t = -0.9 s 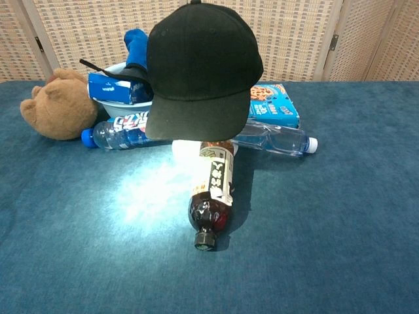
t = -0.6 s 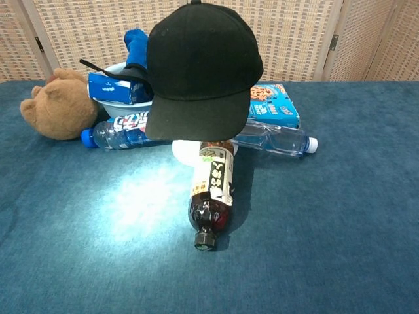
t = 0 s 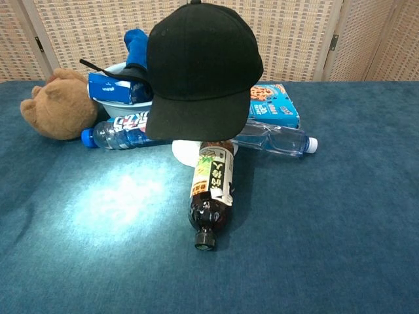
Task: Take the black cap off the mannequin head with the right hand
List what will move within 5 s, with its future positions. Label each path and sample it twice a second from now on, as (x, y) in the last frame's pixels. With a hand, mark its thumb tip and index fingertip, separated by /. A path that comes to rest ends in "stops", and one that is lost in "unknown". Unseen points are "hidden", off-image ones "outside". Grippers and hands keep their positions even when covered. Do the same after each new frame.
black baseball cap: (203, 72) (203, 72) (203, 72) (203, 72) (203, 72) (201, 73) (198, 68) (196, 48) (193, 30) (177, 23) (185, 13)
dark tea bottle: (212, 190) (212, 190) (212, 190) (212, 190) (212, 190) (212, 190) (212, 190) (213, 190) (234, 194) (265, 200) (268, 201)
five-fingered robot hand: outside (357, 128)/(330, 84) (283, 137)/(255, 94) (255, 140)/(227, 101) (232, 143)/(200, 100) (211, 144)/(183, 101) (207, 127)/(191, 105) (199, 90)/(189, 76) (194, 48)/(189, 37) (194, 9)/(191, 0) outside

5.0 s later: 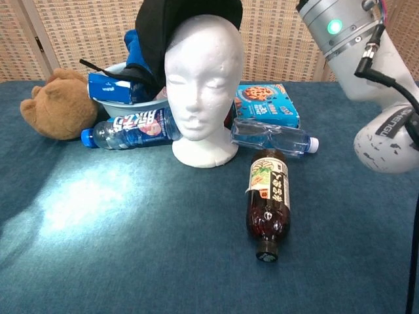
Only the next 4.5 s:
black baseball cap: (185, 13) (213, 0) (272, 6) (316, 31) (326, 74) (313, 97) (318, 106) (333, 115) (342, 120) (342, 120)
five-fingered robot hand: outside outside outside outside (360, 35)/(358, 22) (355, 91)/(352, 77) (366, 119)/(359, 85) (393, 80)/(397, 40) (409, 58)/(418, 13) outside

